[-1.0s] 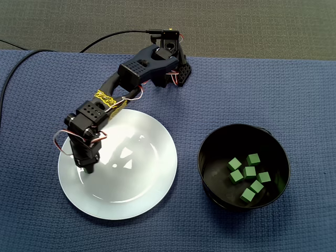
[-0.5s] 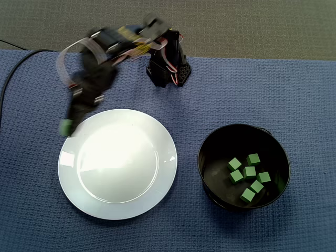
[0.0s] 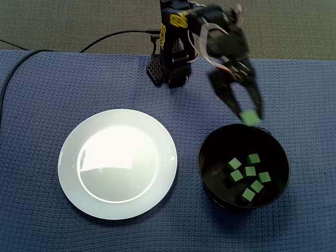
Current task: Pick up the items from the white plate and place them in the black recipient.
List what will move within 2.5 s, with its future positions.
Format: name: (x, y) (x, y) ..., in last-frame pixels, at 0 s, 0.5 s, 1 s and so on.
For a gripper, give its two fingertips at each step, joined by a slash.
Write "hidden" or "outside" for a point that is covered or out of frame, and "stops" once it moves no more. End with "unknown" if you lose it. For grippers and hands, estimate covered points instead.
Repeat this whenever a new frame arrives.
green cube: (250, 117) (248, 154) (254, 172) stops
gripper: (245, 124)/(247, 123) (243, 156)/(249, 156) (226, 137)/(249, 134) (178, 110)/(192, 110) (168, 134)/(173, 134) (167, 112)/(169, 112)

